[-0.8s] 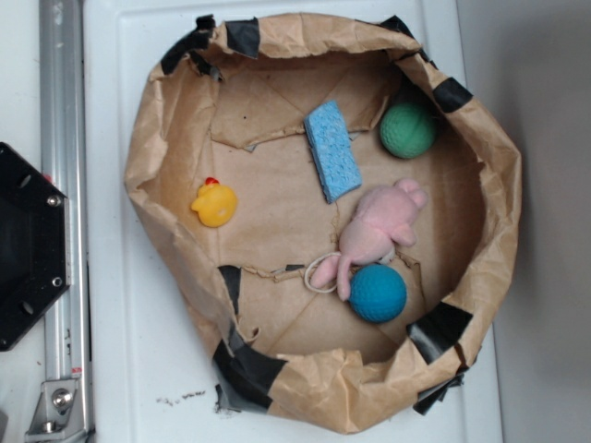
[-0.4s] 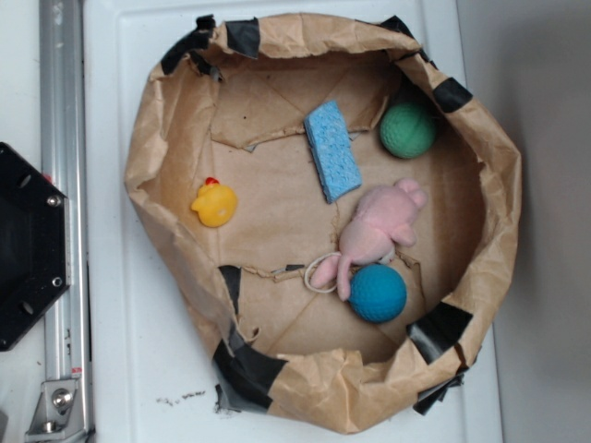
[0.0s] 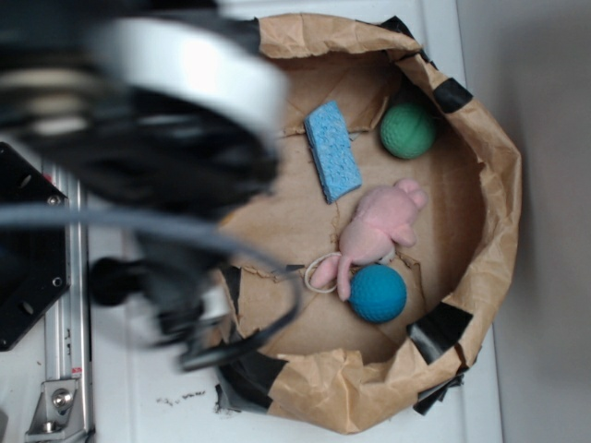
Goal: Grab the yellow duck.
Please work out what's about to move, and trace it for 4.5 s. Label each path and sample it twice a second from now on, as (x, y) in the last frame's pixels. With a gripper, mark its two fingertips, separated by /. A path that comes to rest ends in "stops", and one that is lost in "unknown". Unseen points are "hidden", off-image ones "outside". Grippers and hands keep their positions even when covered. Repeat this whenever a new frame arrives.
yellow rubber duck: hidden (214, 203) (214, 203) (214, 203) (214, 203) (214, 200) (214, 201) (221, 196) hidden (282, 181)
black robot gripper: (159, 137)/(171, 242) (269, 106)/(292, 205) (245, 122)/(259, 217) (226, 135)/(234, 227) (215, 151)/(223, 233) (216, 172)/(220, 226) (217, 177)/(221, 223) (222, 176)/(228, 215) (249, 177)/(258, 219) (277, 160)/(287, 203)

